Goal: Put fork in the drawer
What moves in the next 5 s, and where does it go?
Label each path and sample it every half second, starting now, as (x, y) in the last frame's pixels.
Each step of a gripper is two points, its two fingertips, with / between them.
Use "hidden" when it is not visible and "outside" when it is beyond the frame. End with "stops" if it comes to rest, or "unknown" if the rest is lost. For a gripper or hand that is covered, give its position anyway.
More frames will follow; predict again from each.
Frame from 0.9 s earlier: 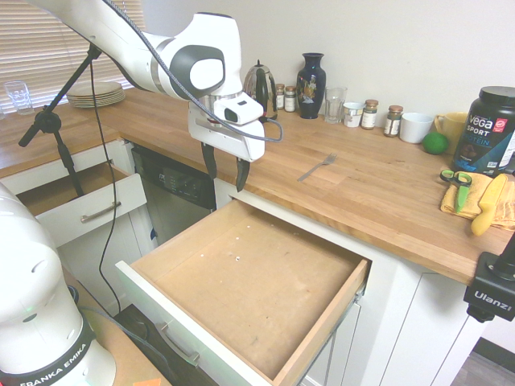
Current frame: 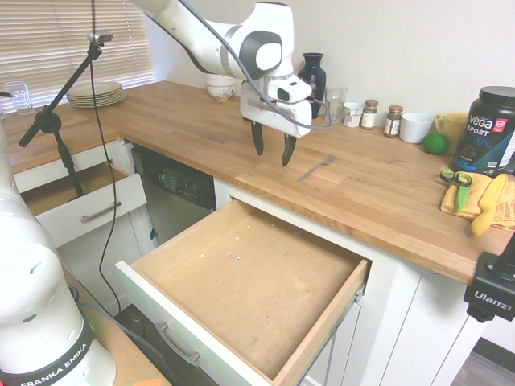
silver fork: (319, 166) (319, 166) (319, 166) (319, 166) (319, 166) (319, 166) (319, 166) (316, 165) (314, 164) (305, 152) (292, 144)
gripper: (286, 164)/(264, 153) (310, 160)/(289, 150) (323, 161)/(303, 151) (333, 167)/(313, 157) (333, 170)/(313, 160) (332, 169)/(312, 160) (327, 168)/(316, 162) (321, 165)/(317, 163) (318, 163)/(318, 163) (314, 149)/(314, 149) (295, 132)/(295, 132)

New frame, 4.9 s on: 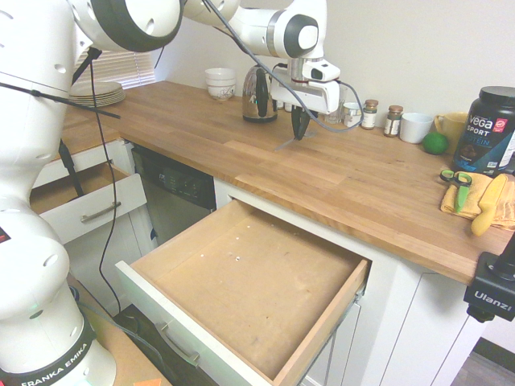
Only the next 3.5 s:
silver fork: (296, 139) (275, 164) (253, 188) (253, 221) (253, 254) (252, 270) (251, 275) (249, 279)
gripper: (299, 135)/(299, 135) (281, 144)/(281, 144) (258, 188)/(258, 188) (255, 217)/(255, 217) (257, 254)/(257, 254) (259, 270)/(259, 270) (256, 272)/(256, 272) (257, 273)/(253, 270)

